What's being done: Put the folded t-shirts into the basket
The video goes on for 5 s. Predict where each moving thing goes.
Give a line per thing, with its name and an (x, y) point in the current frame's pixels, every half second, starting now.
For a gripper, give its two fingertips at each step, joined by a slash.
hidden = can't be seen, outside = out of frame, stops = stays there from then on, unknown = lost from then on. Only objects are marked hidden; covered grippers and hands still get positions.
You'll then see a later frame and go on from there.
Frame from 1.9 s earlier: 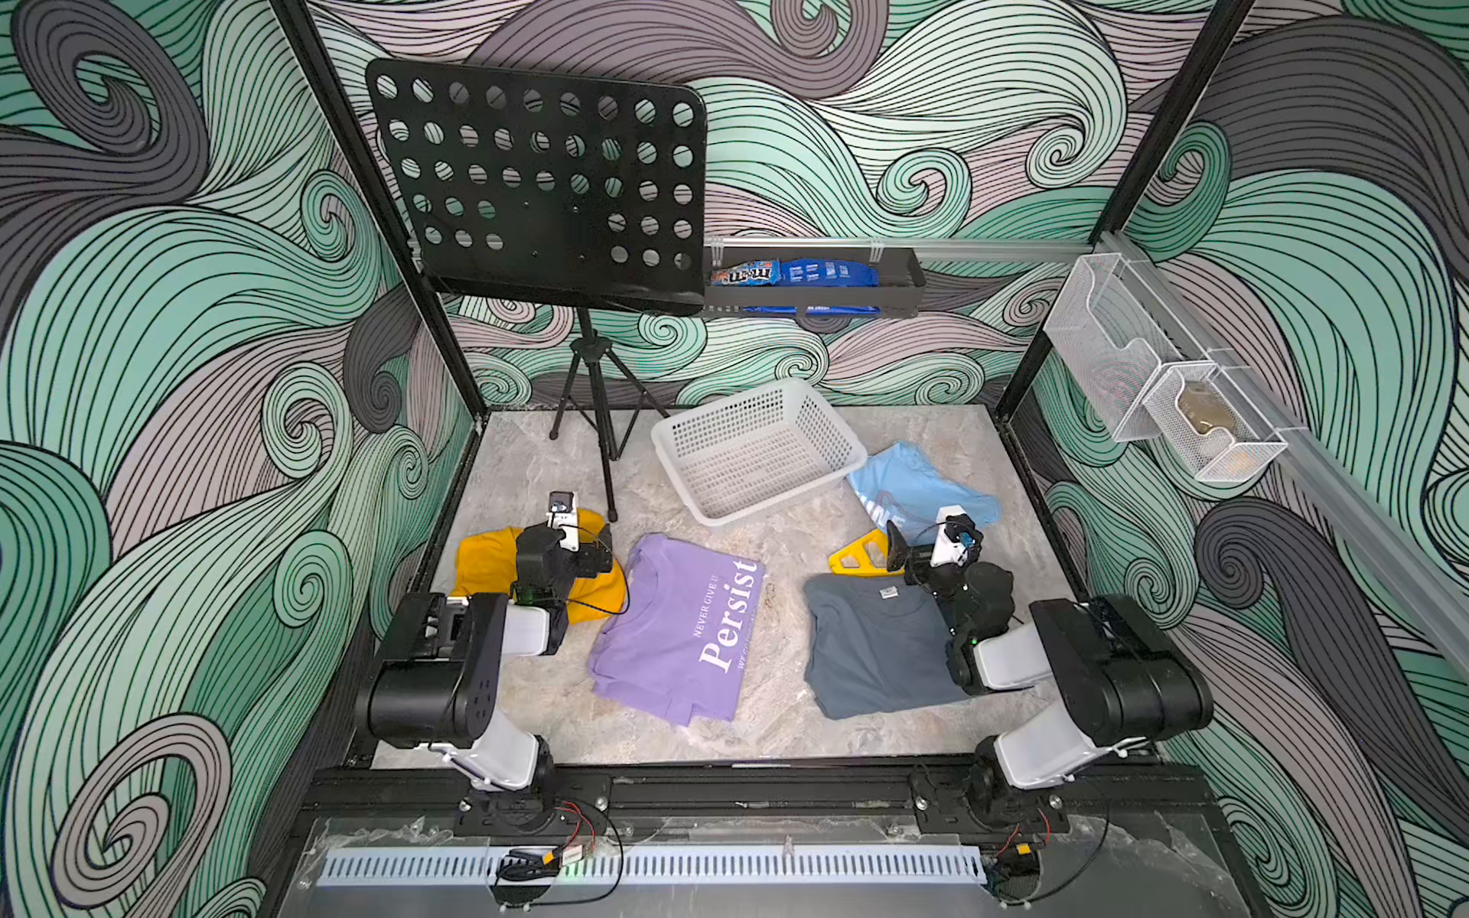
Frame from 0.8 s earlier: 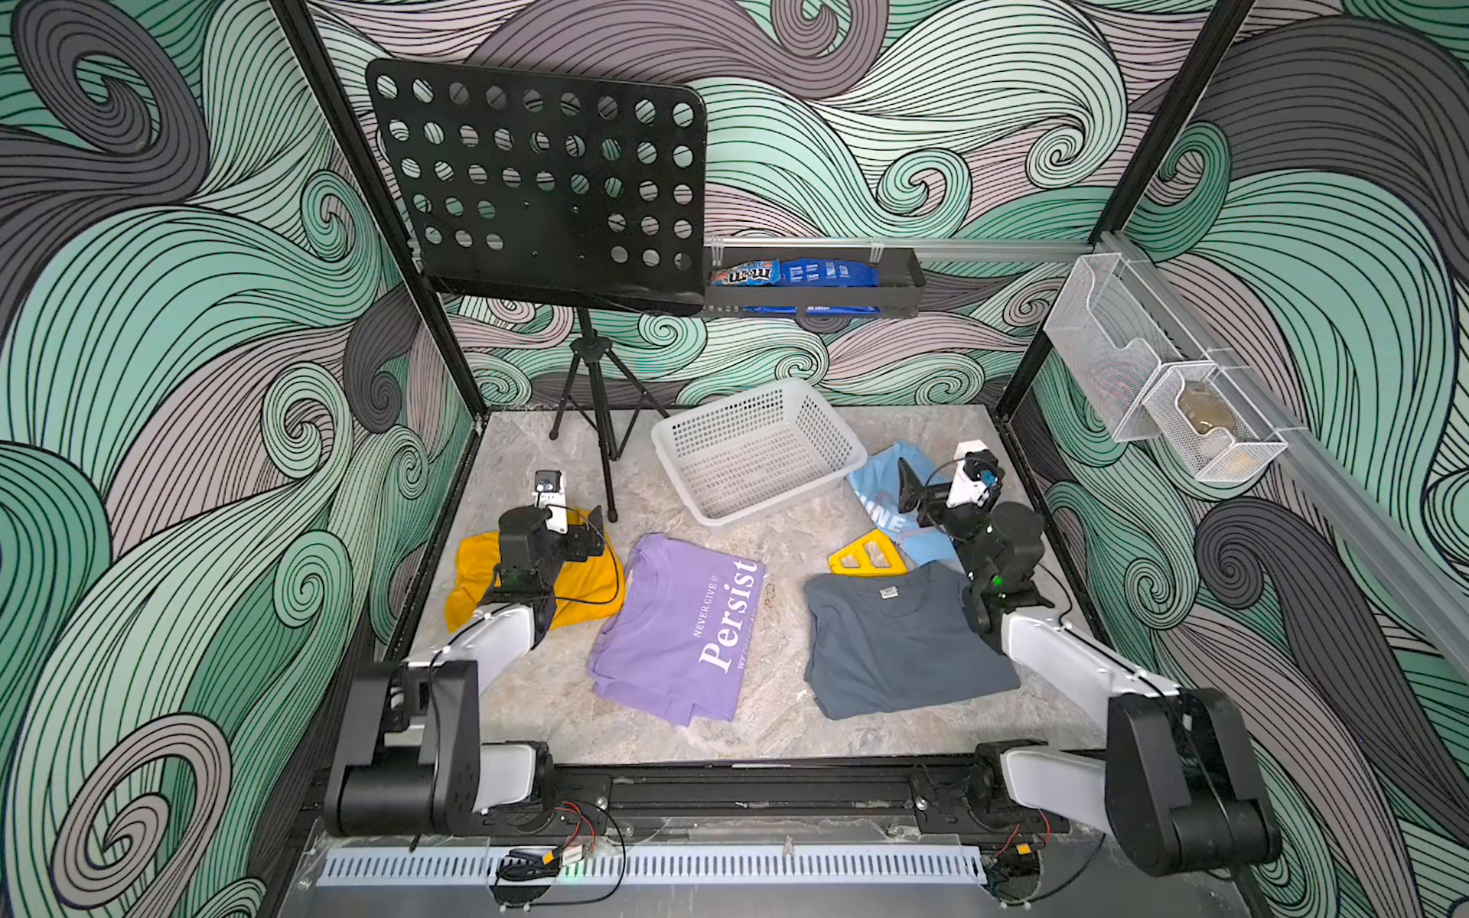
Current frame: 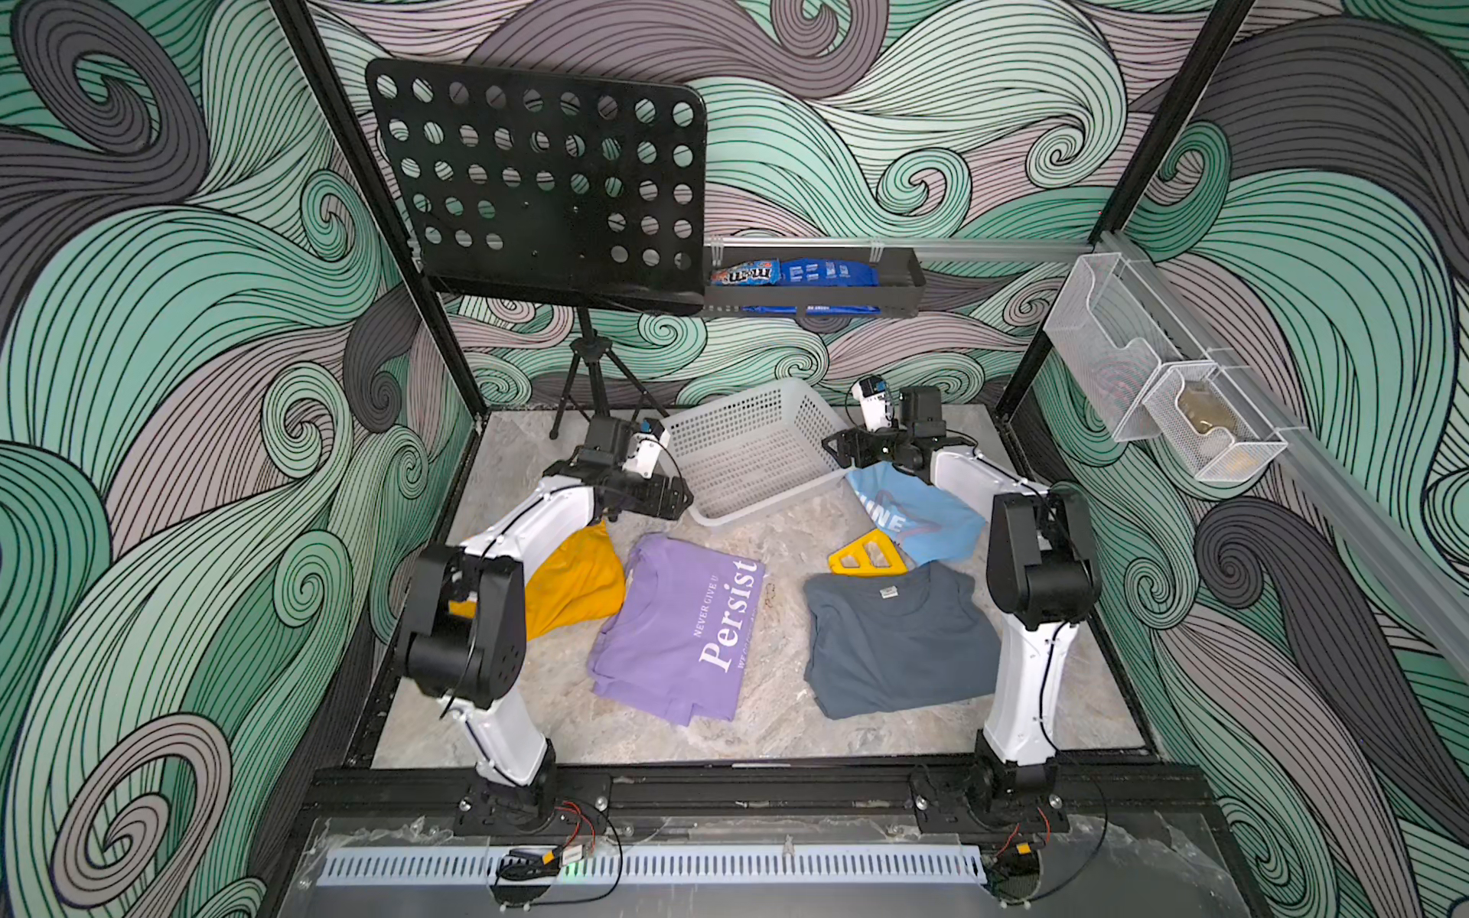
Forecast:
dark gray t-shirt: (904, 640) (904, 640) (904, 640) (904, 640) (904, 640) (893, 655) (891, 658) (891, 657) (891, 656) (888, 654) (858, 587)
robot's left gripper: (650, 492)/(692, 500) (654, 501)/(692, 504) (637, 477)/(682, 492) (742, 569)/(767, 612) (836, 610)/(846, 657) (798, 628)/(800, 678) (796, 590)/(815, 637) (791, 578)/(821, 619) (800, 600)/(820, 625) (812, 612)/(815, 614) (797, 550)/(800, 553)
robot's right gripper: (823, 444)/(854, 433) (816, 481)/(841, 471) (868, 480)/(898, 461) (946, 585)/(978, 563) (956, 594)/(983, 580) (951, 629)/(973, 615) (942, 608)/(971, 592) (934, 611)/(963, 594) (931, 608)/(949, 596) (928, 601)/(932, 597) (925, 556)/(929, 552)

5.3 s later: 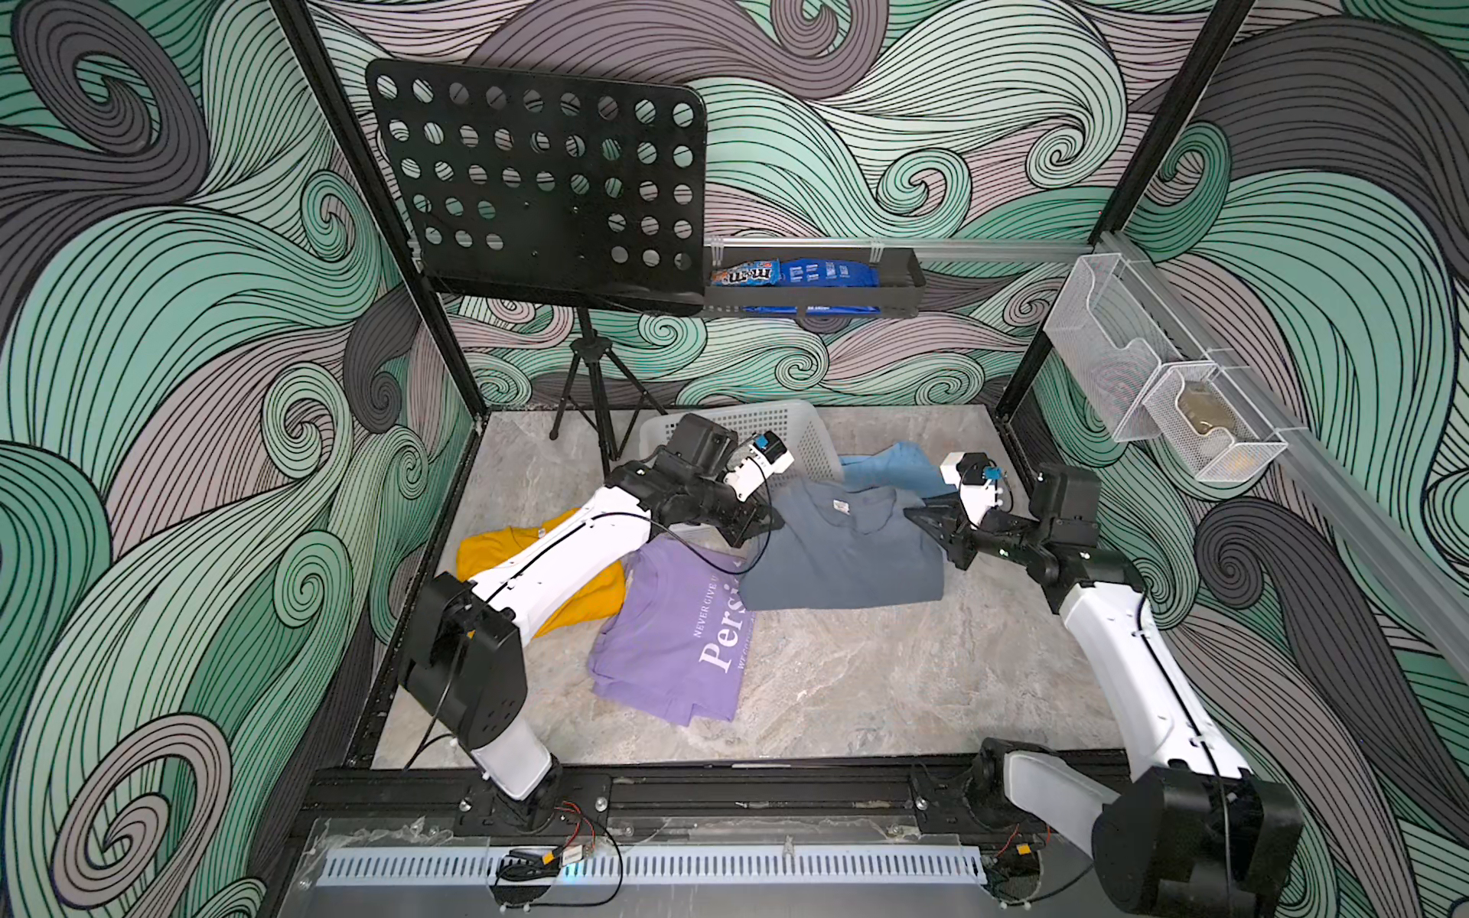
dark gray t-shirt: (840, 546) (784, 483) (749, 449) (746, 458) (744, 468) stops
purple Persist t-shirt: (679, 627) (679, 627) (679, 627) (679, 627) (679, 627) (679, 627) (679, 627) (679, 627) (684, 628) (705, 632) (738, 653)
robot's left gripper: (777, 519)/(780, 522) (718, 443)/(721, 446) (684, 434)/(687, 435) (681, 446)/(684, 448) (682, 466)/(685, 467) (676, 451)/(684, 457) (654, 439)/(681, 455) (630, 438)/(665, 460) (562, 535)/(601, 557) (568, 558)/(605, 585) (632, 616)/(649, 660)
robot's right gripper: (905, 510)/(909, 505) (843, 410)/(847, 404) (790, 396)/(793, 392) (786, 415)/(789, 412) (784, 437)/(788, 435) (780, 425)/(786, 421) (774, 405)/(791, 394) (790, 440)/(809, 418) (722, 633)/(721, 597) (749, 648)/(747, 614) (782, 647)/(782, 614)

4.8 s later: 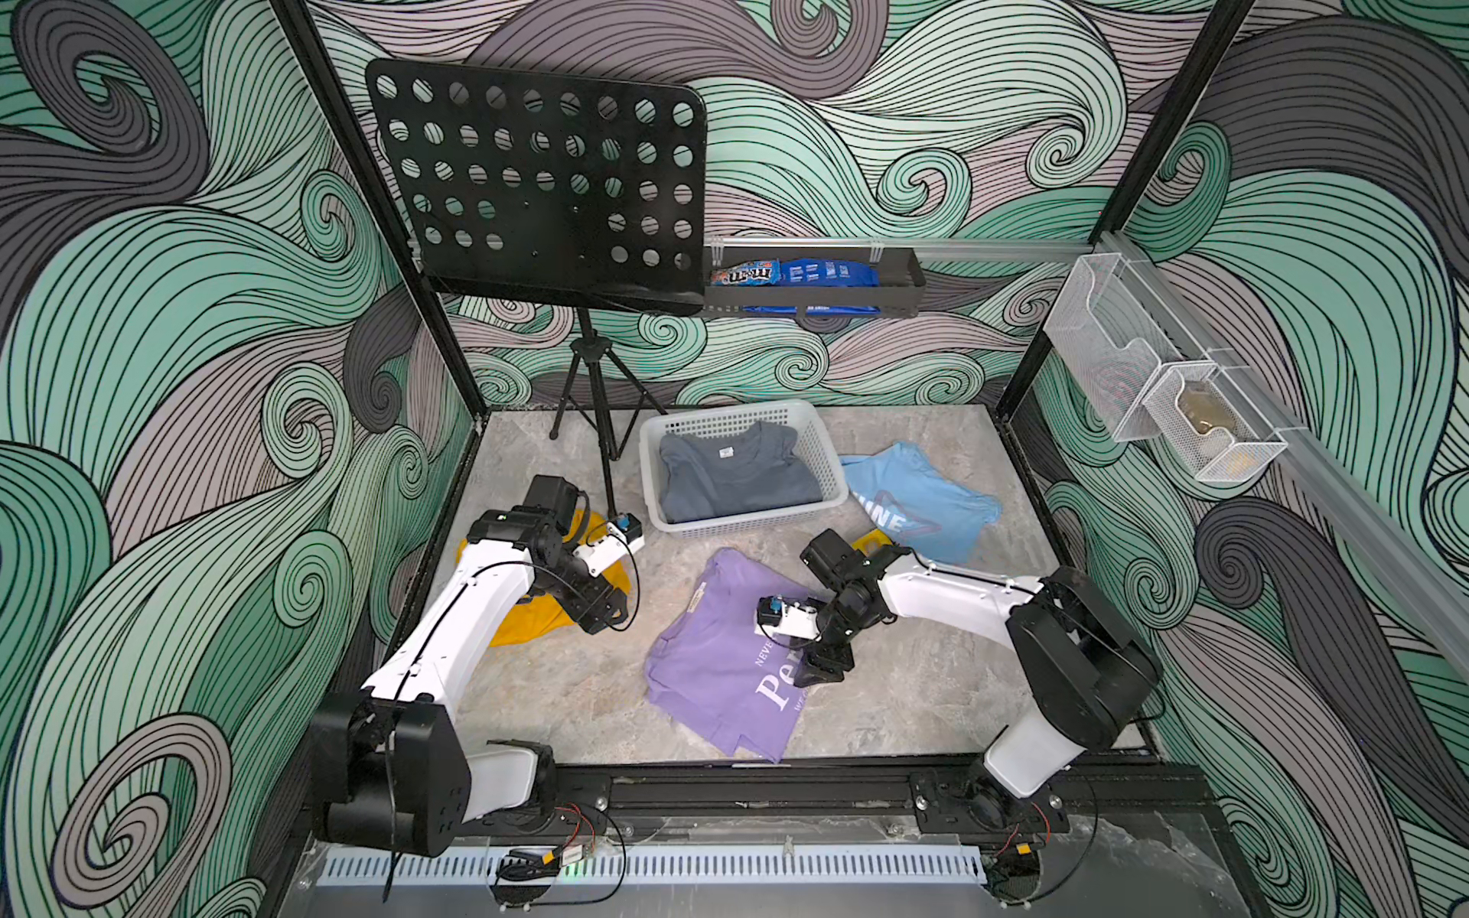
purple Persist t-shirt: (734, 654) (744, 652) (757, 640) (771, 633) (768, 636) (755, 645) (755, 645) (755, 645) (754, 645) (752, 628) (751, 601)
robot's left gripper: (595, 585)/(625, 619) (662, 643)/(661, 695) (681, 597)/(681, 645) (660, 569)/(669, 616) (670, 591)/(688, 629) (668, 594)/(689, 631) (675, 578)/(699, 616) (674, 581)/(699, 617) (682, 599)/(694, 617) (685, 609)/(689, 615) (679, 606)/(683, 611)
robot's right gripper: (798, 685)/(794, 649) (793, 637)/(797, 608) (826, 659)/(829, 632) (829, 656)/(831, 627) (820, 655)/(824, 630) (805, 651)/(808, 620) (804, 602)/(819, 575) (804, 600)/(822, 571) (806, 602)/(825, 573) (799, 602)/(811, 580) (796, 589)/(798, 584)

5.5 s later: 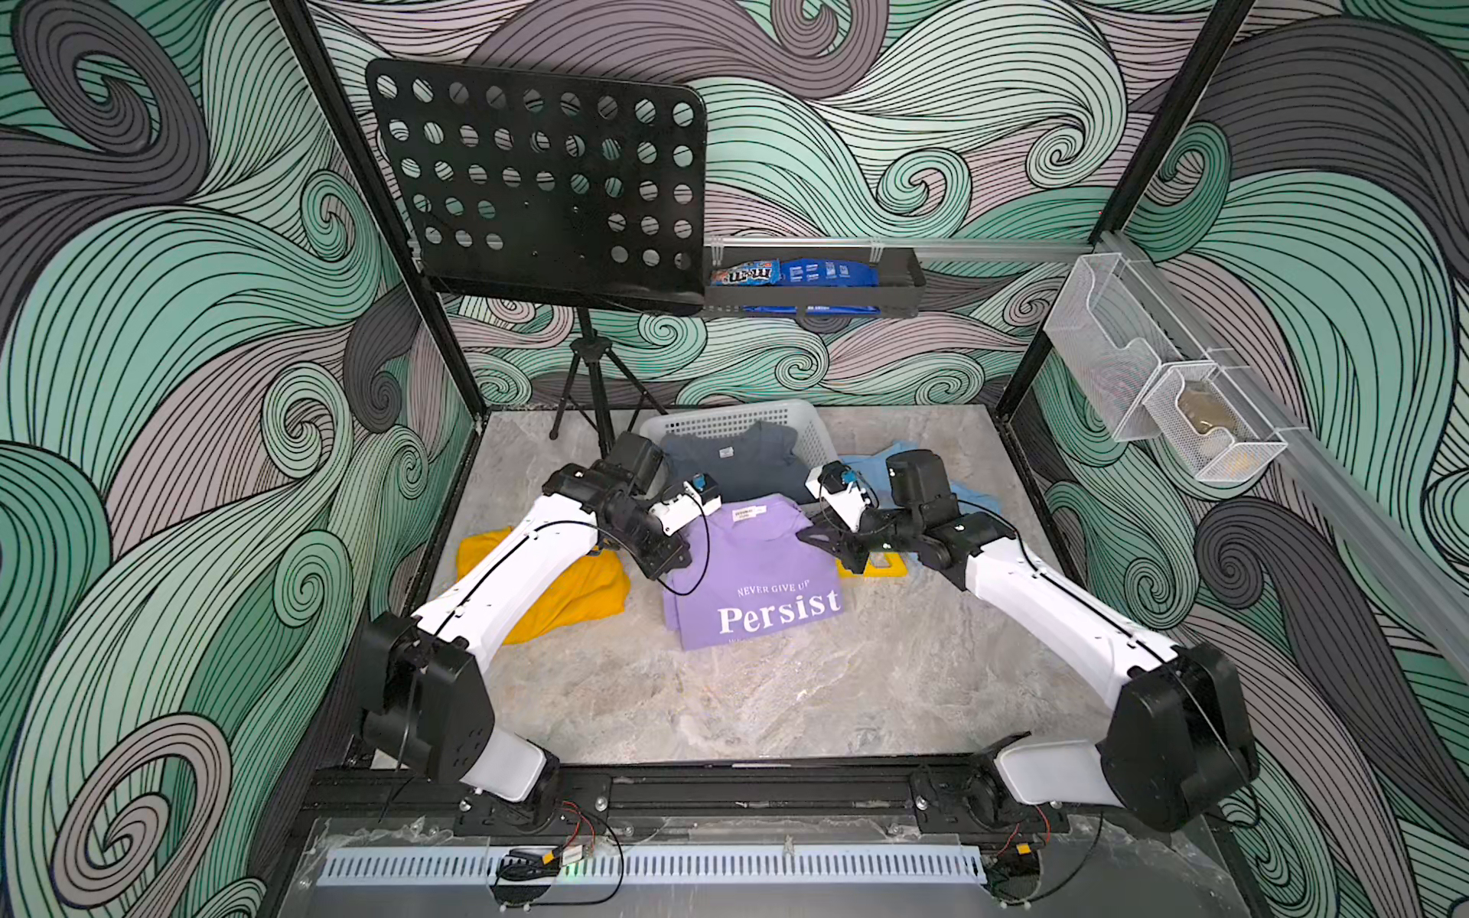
purple Persist t-shirt: (751, 574) (762, 471) (751, 434) (746, 454) (744, 464) (740, 466) stops
robot's left gripper: (683, 558)/(687, 563) (684, 461)/(688, 467) (692, 419)/(696, 424) (695, 453)/(699, 456) (693, 462)/(697, 466) (683, 452)/(687, 455) (668, 431)/(687, 450) (680, 435)/(698, 453) (675, 458)/(690, 478) (674, 458)/(694, 480) (664, 447)/(696, 478)
robot's right gripper: (798, 534)/(800, 528) (801, 423)/(805, 417) (790, 398)/(794, 394) (794, 421)/(798, 417) (795, 431)/(799, 427) (785, 429)/(789, 425) (777, 416)/(795, 402) (774, 417)/(789, 404) (761, 439)/(774, 429) (759, 448)/(774, 437) (802, 416)/(827, 393)

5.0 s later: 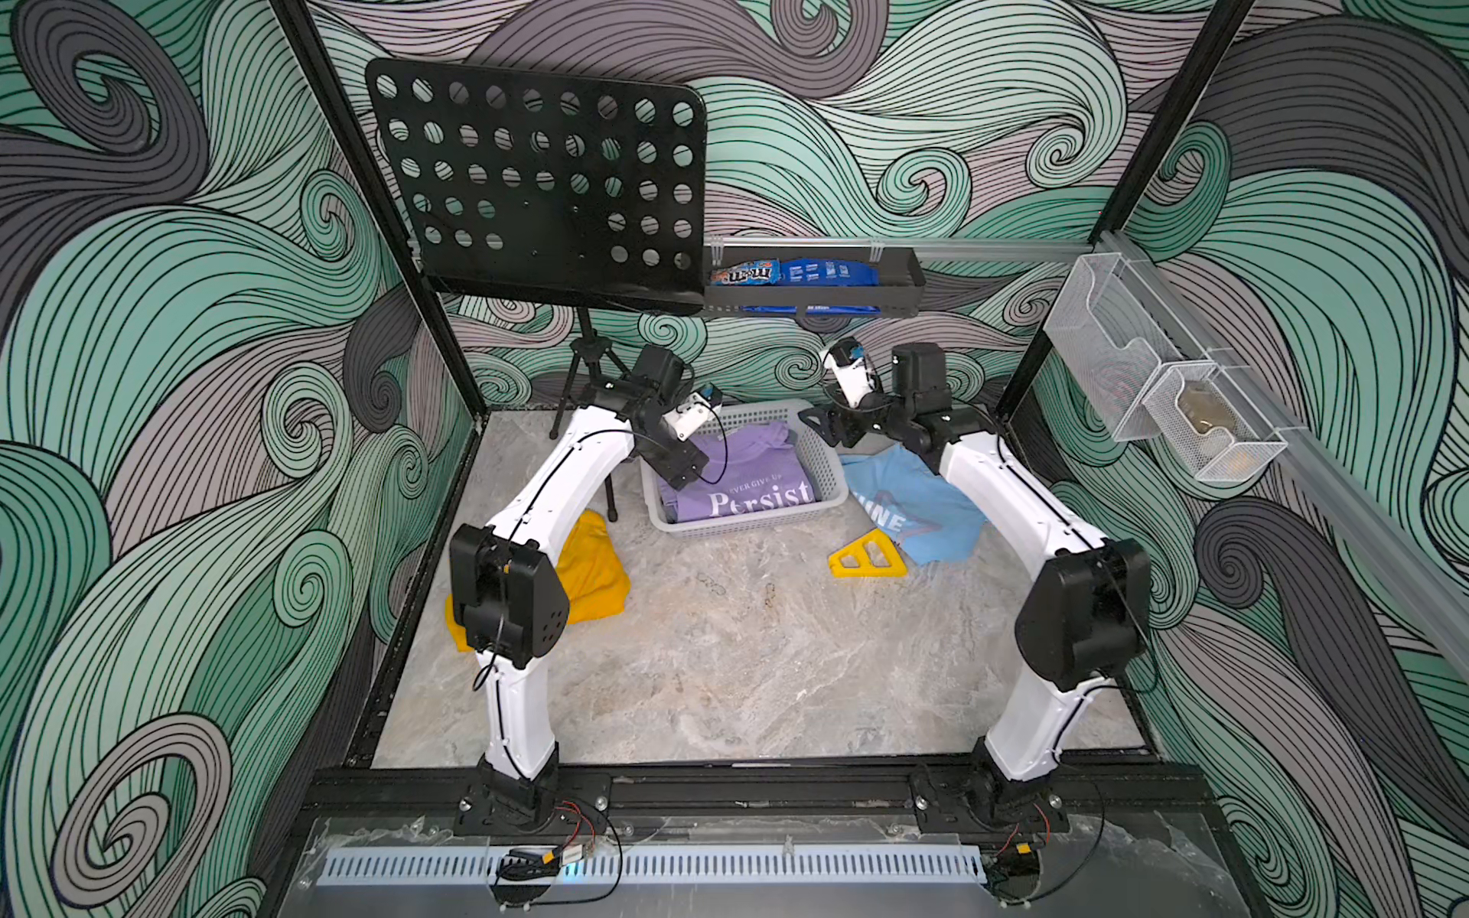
yellow-orange t-shirt: (535, 576) (535, 576) (535, 576) (539, 583) (593, 610) (669, 635) (712, 638) (756, 642) stops
robot's left gripper: (664, 447)/(696, 477) (605, 529)/(640, 564) (584, 587)/(606, 618) (605, 611)/(610, 619) (644, 647)/(645, 652) (781, 665)/(782, 670) (776, 633)/(783, 675) (690, 654)/(696, 693) (691, 641)/(695, 687) (663, 580)/(687, 629) (671, 588)/(699, 628)
robot's right gripper: (802, 416)/(827, 393) (864, 519)/(891, 494) (853, 540)/(878, 512) (866, 538)/(893, 513) (873, 538)/(900, 515) (918, 523)/(950, 509) (912, 542)/(941, 527) (823, 610)/(836, 586) (822, 619)/(836, 593) (823, 600)/(842, 567) (814, 606)/(835, 563)

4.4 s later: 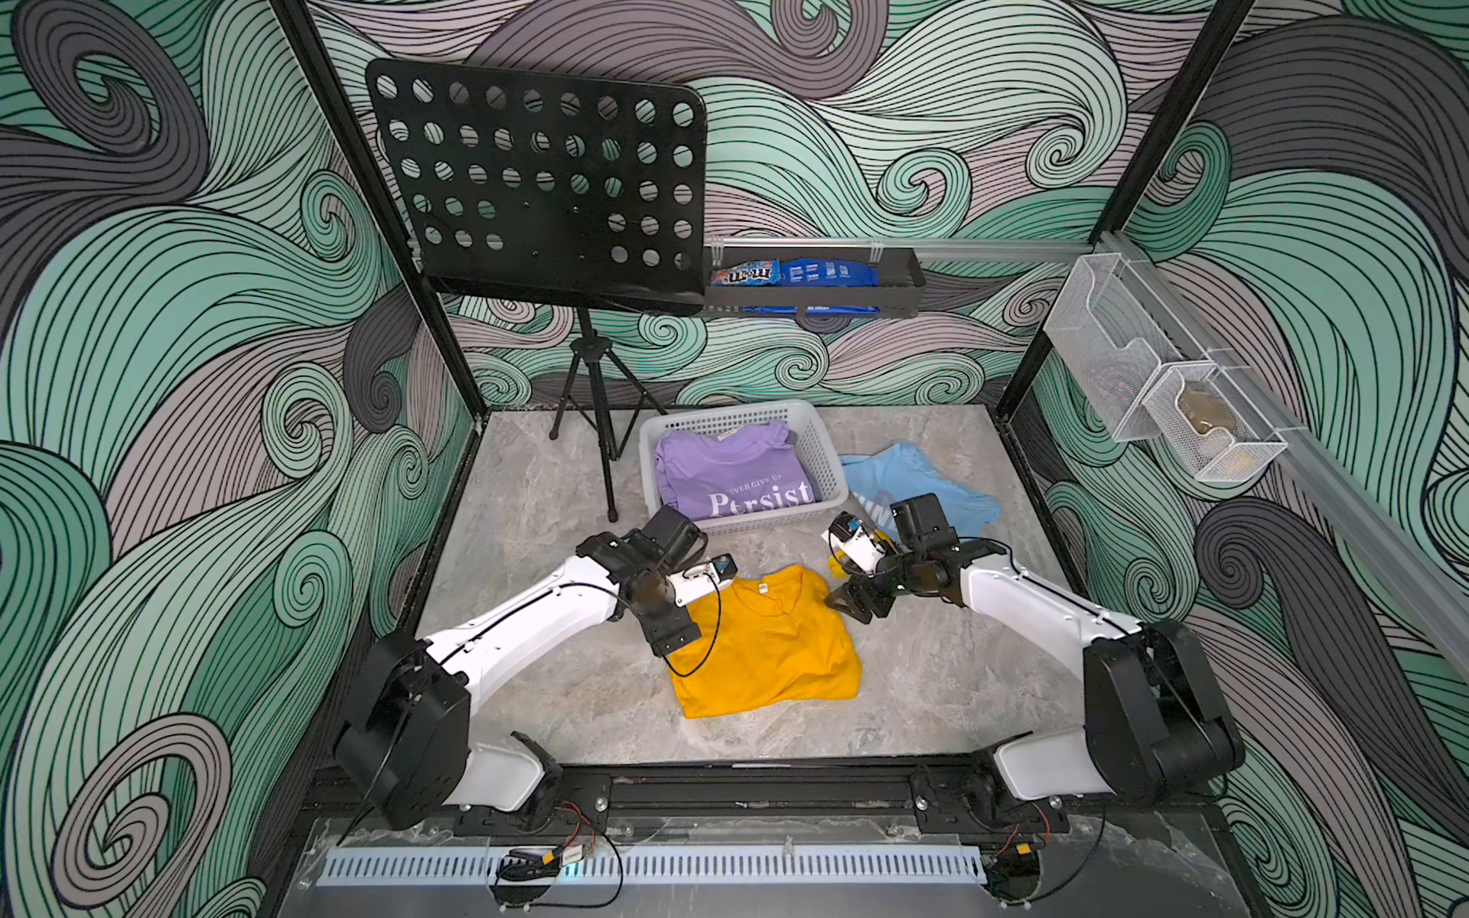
yellow-orange t-shirt: (762, 643) (762, 643) (762, 643) (762, 643) (760, 636) (764, 624) (769, 551) (762, 473) (746, 443) (746, 459) (741, 466)
robot's left gripper: (666, 589)/(687, 640) (670, 585)/(699, 627) (674, 586)/(702, 624) (679, 593)/(703, 625) (691, 603)/(700, 613) (695, 610)/(699, 614) (708, 550)/(711, 554) (710, 432)/(714, 437) (696, 415)/(700, 419) (694, 438)/(698, 442) (687, 444)/(691, 448)
robot's right gripper: (826, 604)/(844, 571) (815, 606)/(837, 561) (809, 605)/(826, 570) (808, 616)/(824, 585) (805, 605)/(812, 592) (808, 592)/(810, 589) (815, 525)/(817, 520) (816, 414)/(819, 410) (789, 420)/(792, 417) (789, 435)/(792, 433) (786, 442)/(789, 440)

